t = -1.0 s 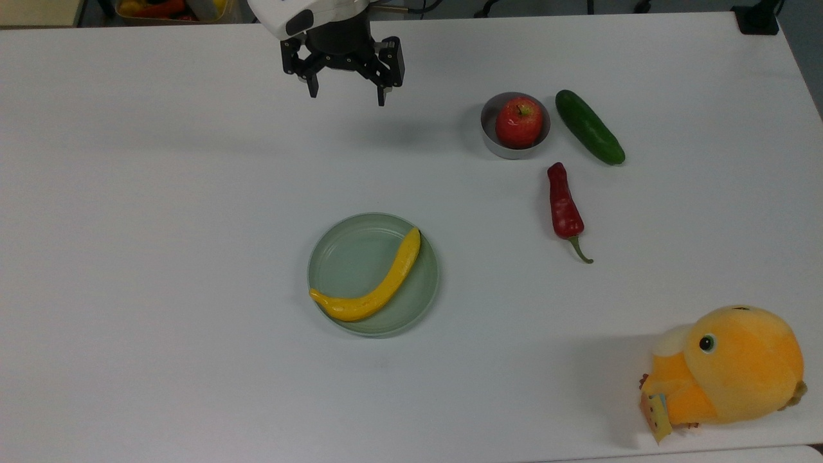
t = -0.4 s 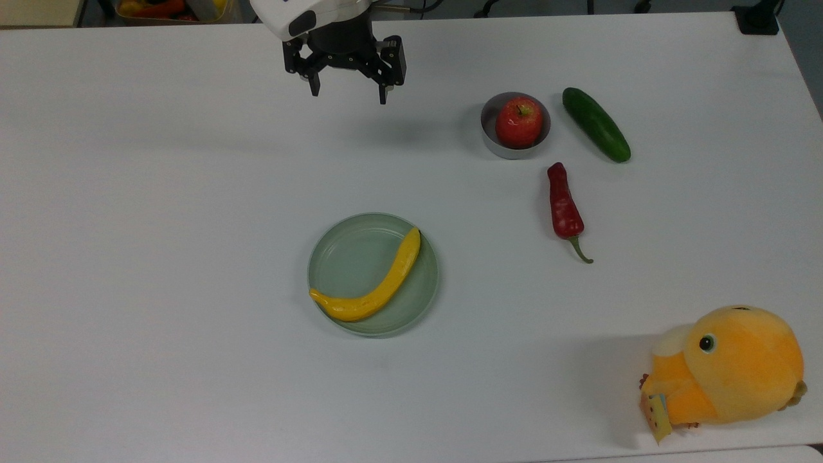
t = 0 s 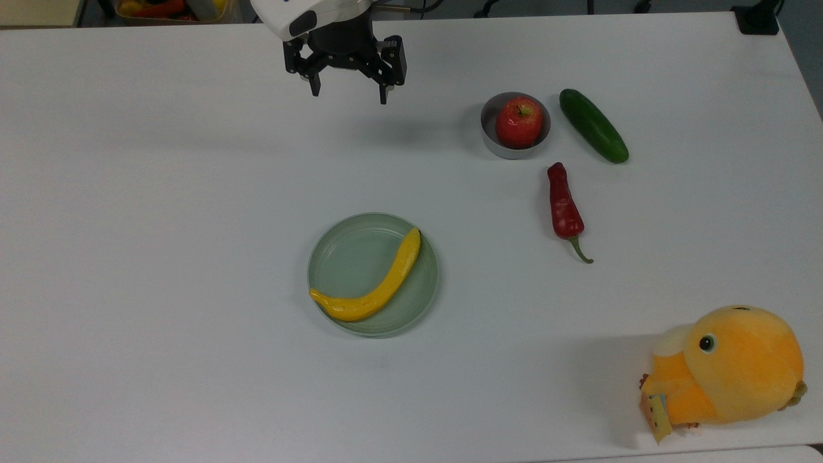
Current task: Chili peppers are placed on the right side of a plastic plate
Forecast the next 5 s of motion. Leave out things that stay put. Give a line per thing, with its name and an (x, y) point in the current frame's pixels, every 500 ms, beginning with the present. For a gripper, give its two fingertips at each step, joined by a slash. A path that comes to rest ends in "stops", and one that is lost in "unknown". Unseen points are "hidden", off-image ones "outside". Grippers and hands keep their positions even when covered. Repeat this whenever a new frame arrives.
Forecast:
red chili pepper: (566, 210) (566, 210) (566, 210) (566, 210) (566, 210) (566, 210) (569, 210) (574, 212) (571, 216) (528, 238) (468, 247)
gripper: (319, 92)/(381, 99) (321, 93)/(383, 100) (391, 138)/(452, 142) (452, 157)/(513, 163) (513, 177)/(572, 182) (527, 192)/(581, 195) (542, 199)/(593, 200) (565, 201)/(583, 201) (558, 208)/(577, 208) (516, 227)/(536, 229) (459, 234)/(480, 239)

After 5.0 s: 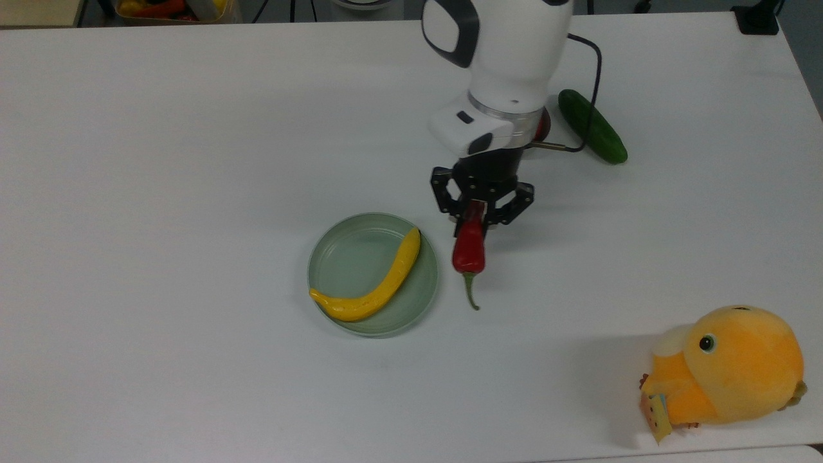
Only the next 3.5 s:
red chili pepper: (469, 247) (394, 255) (318, 257) (294, 267) (280, 275) (285, 283) (292, 283) (292, 283)
gripper: (460, 234)/(481, 238) (387, 242)/(409, 247) (297, 243)/(318, 249) (282, 251)/(303, 257) (282, 267)/(308, 273) (263, 258)/(321, 272) (264, 212)/(322, 230) (287, 117)/(351, 133)

